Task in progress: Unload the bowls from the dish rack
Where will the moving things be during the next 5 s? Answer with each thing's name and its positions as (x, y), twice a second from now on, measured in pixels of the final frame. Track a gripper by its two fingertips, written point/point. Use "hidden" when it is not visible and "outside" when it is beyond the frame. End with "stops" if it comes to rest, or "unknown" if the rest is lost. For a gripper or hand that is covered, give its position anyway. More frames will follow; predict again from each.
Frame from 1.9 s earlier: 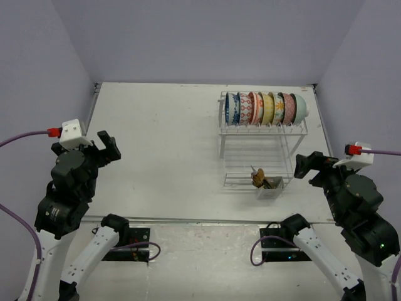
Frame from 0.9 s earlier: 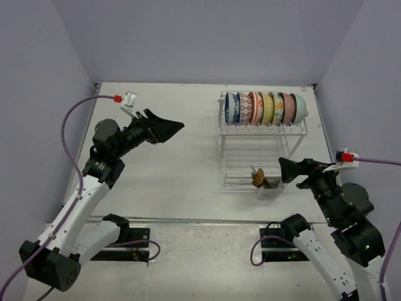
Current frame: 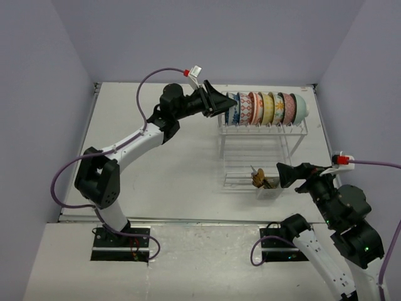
blue and white floral bowl: (233, 109) (234, 109) (234, 108) (235, 104) (220, 96) (184, 95) (144, 121) (141, 128) stops
robot's left gripper: (232, 106)/(236, 102) (236, 103)/(236, 103) (236, 103)/(237, 103) (235, 100)/(235, 99) (226, 91)/(226, 91) (187, 86)/(187, 86) (153, 114)/(154, 114) (152, 128)/(153, 128) (146, 126)/(164, 125) (176, 98)/(198, 97) (224, 104)/(234, 102)
robot's right gripper: (279, 163)/(301, 163) (278, 165)/(301, 164) (278, 165)/(301, 164) (278, 166)/(301, 164) (280, 167)/(303, 164) (280, 167)/(303, 164) (278, 169)/(300, 165) (278, 170)/(300, 165) (276, 171)/(299, 166) (277, 162)/(301, 160) (277, 159)/(301, 157)

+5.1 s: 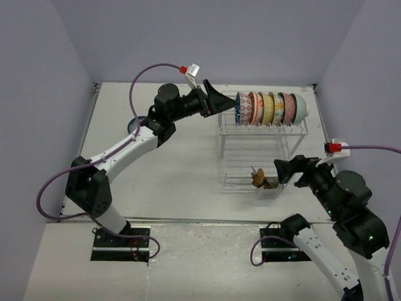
red diamond-pattern bowl with blue interior: (244, 109) (244, 109) (244, 109) (245, 107) (246, 104) (240, 99) (203, 88) (151, 103) (138, 116) (139, 124) (140, 126)
robot's left gripper: (229, 106)/(237, 103) (243, 112)/(246, 109) (247, 107)/(249, 106) (247, 105)/(247, 105) (247, 102)/(247, 102) (242, 96)/(242, 96) (212, 85)/(212, 85) (154, 92)/(155, 92) (149, 117)/(149, 117) (148, 123)/(149, 123) (150, 127)/(150, 127)
robot's right gripper: (276, 159)/(300, 157) (272, 162)/(295, 159) (271, 163)/(294, 160) (273, 165)/(296, 161) (274, 167)/(297, 161) (276, 167)/(298, 161) (276, 167)/(299, 161) (275, 169)/(297, 162) (272, 170)/(294, 163) (271, 170)/(292, 163) (269, 171)/(291, 163)

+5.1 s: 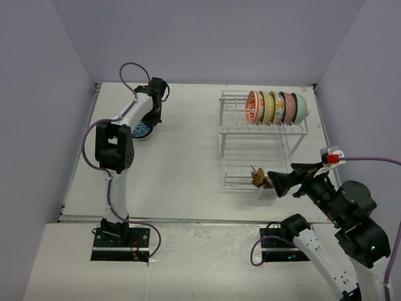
orange and white patterned bowl: (255, 108) (255, 108) (255, 108) (255, 108) (255, 108) (255, 108) (255, 108) (256, 106) (256, 104) (248, 97) (233, 87)
robot's left gripper: (150, 127)/(150, 127) (144, 126)/(151, 127) (143, 115)/(160, 117) (186, 102)/(205, 102) (229, 103)/(240, 101) (250, 104)/(260, 100) (259, 101)/(262, 99) (262, 102)/(262, 102) (257, 101)/(257, 101) (252, 94)/(252, 94) (240, 83)/(240, 83)
robot's right gripper: (269, 171)/(291, 163) (269, 171)/(291, 163) (269, 171)/(291, 163) (269, 170)/(290, 162) (272, 167)/(294, 161) (276, 166)/(299, 161) (276, 166)/(299, 161) (277, 167)/(300, 162) stops

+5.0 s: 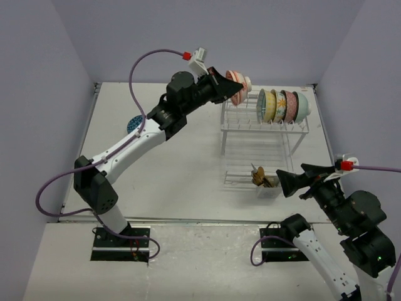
orange and white patterned bowl: (238, 88) (169, 77) (136, 114) (136, 120) (140, 124) stops
robot's left gripper: (241, 85)/(241, 85) (180, 70)/(180, 70) (146, 112)/(147, 112) (146, 118)/(146, 118) (151, 123)/(151, 123) (144, 122)/(153, 123) (141, 113)/(165, 114) (133, 139)/(157, 138) (133, 153)/(156, 153) (137, 151)/(160, 152) (140, 151)/(162, 153)
robot's right gripper: (278, 169)/(301, 163) (277, 169)/(300, 163) (272, 169)/(294, 162) (268, 169)/(290, 162) (268, 169)/(289, 162) (265, 169)/(287, 162) (266, 145)/(290, 142) (266, 102)/(294, 101) (254, 102)/(267, 96) (260, 102)/(271, 96) (267, 101)/(272, 98)

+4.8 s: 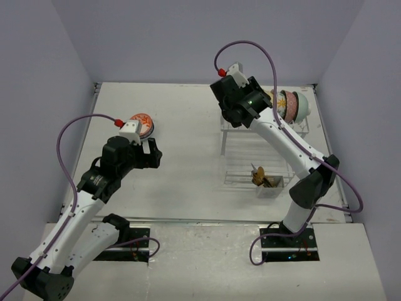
yellow bowl with teal interior pattern: (267, 106) (267, 106) (267, 104) (267, 103) (267, 102) (265, 99) hidden hidden (211, 122) (196, 130) (184, 138)
robot's left gripper: (138, 151)/(161, 153) (140, 151)/(162, 154) (141, 151)/(163, 153) (141, 151)/(163, 153) (141, 151)/(163, 154) (141, 151)/(163, 154) (140, 151)/(162, 153) (153, 128)/(173, 131) (185, 115)/(203, 116) (192, 118)/(193, 118) (171, 139)/(172, 139)
robot's right gripper: (262, 101)/(271, 97) (271, 98)/(272, 98) (272, 95)/(273, 95) (272, 93)/(272, 93) (271, 92)/(272, 92) (269, 91)/(269, 91) (266, 88)/(267, 88) (256, 88)/(256, 88) (227, 116)/(228, 115) (217, 116)/(233, 114) (245, 122)/(264, 118)

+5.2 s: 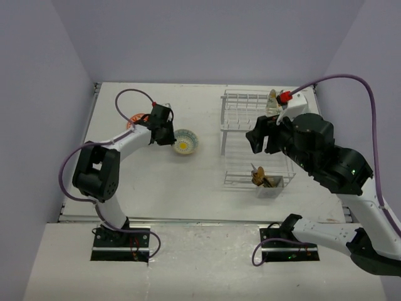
white bowl with orange flowers: (278, 106) (278, 106) hidden hidden (278, 106) (278, 106) (280, 102) (279, 102) hidden (219, 118) (215, 118)
robot's left gripper: (173, 142)/(174, 142) (170, 145)/(182, 142) (156, 126)/(177, 126) (142, 153)/(165, 154) (143, 153)/(166, 156) (144, 153)/(166, 155) (144, 152)/(166, 155) (144, 153)/(166, 156) (153, 143)/(174, 146) (190, 111)/(210, 113) (201, 113)/(201, 113)
robot's right gripper: (247, 133)/(267, 128) (245, 130)/(265, 125) (267, 103)/(285, 100) (271, 100)/(282, 96) (277, 102)/(282, 99) (281, 98)/(282, 98) (285, 94)/(285, 94) (282, 94)/(282, 94) (267, 93)/(268, 93) (235, 113)/(235, 113) (231, 113)/(231, 113)

